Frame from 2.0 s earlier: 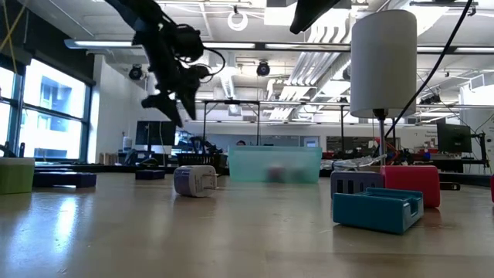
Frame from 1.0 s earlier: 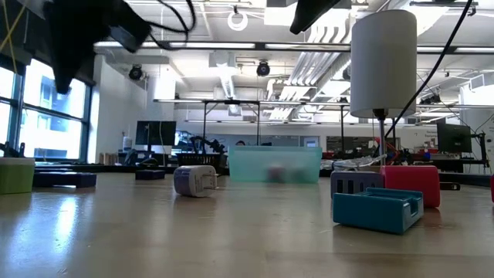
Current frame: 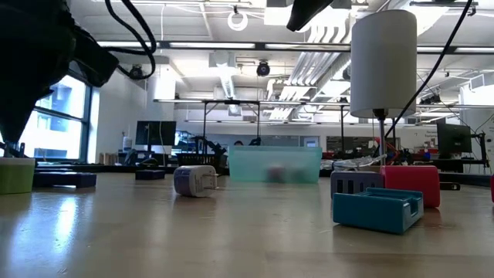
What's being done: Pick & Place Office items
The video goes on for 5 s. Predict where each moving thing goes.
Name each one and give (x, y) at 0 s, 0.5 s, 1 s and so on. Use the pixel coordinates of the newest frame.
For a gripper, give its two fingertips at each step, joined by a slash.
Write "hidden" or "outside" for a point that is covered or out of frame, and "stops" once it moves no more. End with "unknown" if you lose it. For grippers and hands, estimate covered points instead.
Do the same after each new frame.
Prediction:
green plug charger: (12, 175) (11, 175) (10, 175) (9, 175) (8, 175) (6, 175) (37, 154) (67, 133) (100, 109) (147, 73) (189, 14)
robot's left gripper: (9, 142)/(10, 140) (5, 153)/(7, 154) (3, 164)/(9, 165) outside/(7, 182) (1, 191)/(6, 196) outside/(0, 196) (60, 167)/(60, 168) (87, 137)/(85, 137) (122, 118)/(120, 117) (161, 82)/(158, 79) (211, 5)/(210, 6)
robot's right gripper: (291, 30)/(296, 29) (289, 29)/(295, 28) (290, 30)/(295, 28) (289, 29)/(294, 28) (285, 26)/(292, 27) (286, 27)/(292, 28) (286, 27)/(292, 28) (312, 33)/(313, 30) (356, 13)/(353, 7) (393, 23)/(390, 30) outside/(313, 20)

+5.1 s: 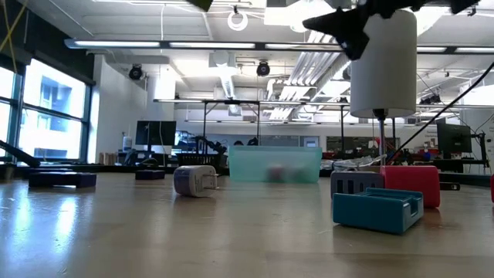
green plug charger: (198, 1) hidden hidden hidden hidden hidden hidden hidden hidden hidden (267, 2)
robot's right gripper: outside/(302, 19) outside/(256, 5) outside outside outside outside outside outside/(251, 3) outside/(251, 5) outside/(257, 8) (261, 6)/(259, 22)

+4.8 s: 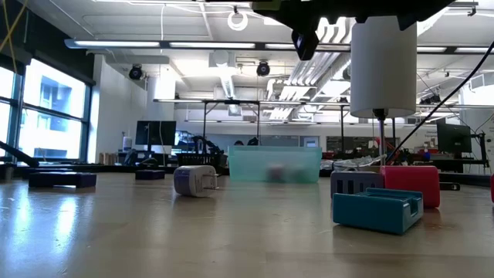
green plug charger: (266, 1) (269, 3) (274, 33) (289, 59) (303, 86) (293, 102) (289, 132) (286, 149) (286, 164) (286, 170) (286, 174)
robot's left gripper: outside outside outside outside outside outside (247, 5)/outside (254, 12)/(257, 3) (251, 21)/(253, 14) stops
robot's right gripper: (261, 4)/(259, 20) (262, 6)/(260, 22) (262, 23)/(262, 37) (285, 53)/(289, 59) (295, 87)/(300, 89) (286, 87)/(292, 87) (282, 134)/(288, 134) (279, 145)/(285, 143) (284, 160)/(292, 158) (281, 158)/(290, 156) (284, 113)/(291, 110)

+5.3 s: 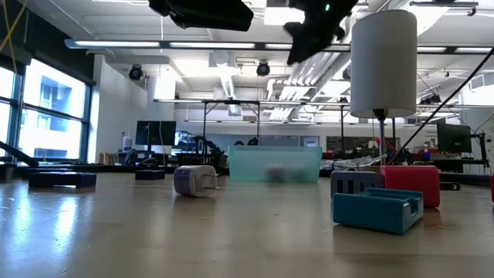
small dark blue box: (150, 175) (150, 175) (150, 175) (150, 175) (150, 175) (150, 175) (150, 175) (150, 175) (150, 175) (154, 175) (164, 150)
robot's left gripper: (249, 24)/(251, 17) (246, 31)/(247, 25) (246, 31)/(244, 26) (219, 51)/(223, 44) (143, 124)/(168, 121) (141, 147)/(165, 149) (141, 161)/(167, 163) (134, 179)/(158, 185) (134, 179)/(155, 187) (143, 183)/(153, 186) (157, 160)/(164, 162)
robot's right gripper: (288, 64)/(297, 62) (280, 36)/(292, 37) (280, 24)/(288, 33) outside/(303, 4) outside outside outside outside/(315, 2) stops

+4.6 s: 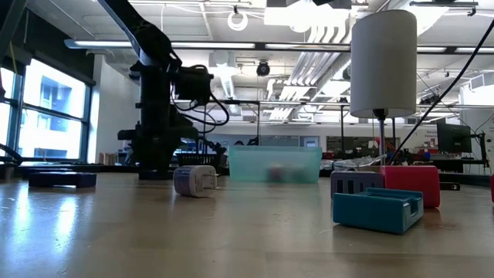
small dark blue box: (155, 175) (167, 144) (184, 56) (205, 1) (225, 2) hidden hidden (235, 7) (236, 7) (263, 22) hidden
robot's left gripper: (145, 183)/(154, 186) (163, 149)/(169, 149) (185, 73)/(181, 45) (223, 4)/outside (241, 3)/outside outside outside (259, 6)/outside outside (269, 12)/outside (241, 19)/(242, 11)
robot's right gripper: outside/(315, 2) outside/(315, 6) outside outside outside outside outside outside outside outside/(270, 1) outside

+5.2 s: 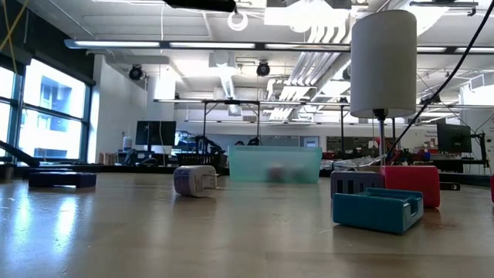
robot's left gripper: (236, 6)/outside (235, 7)/outside outside outside outside outside (240, 18)/(242, 18) (207, 104)/(209, 104) (191, 128)/(194, 128) (195, 140)/(198, 140) (193, 151)/(197, 151)

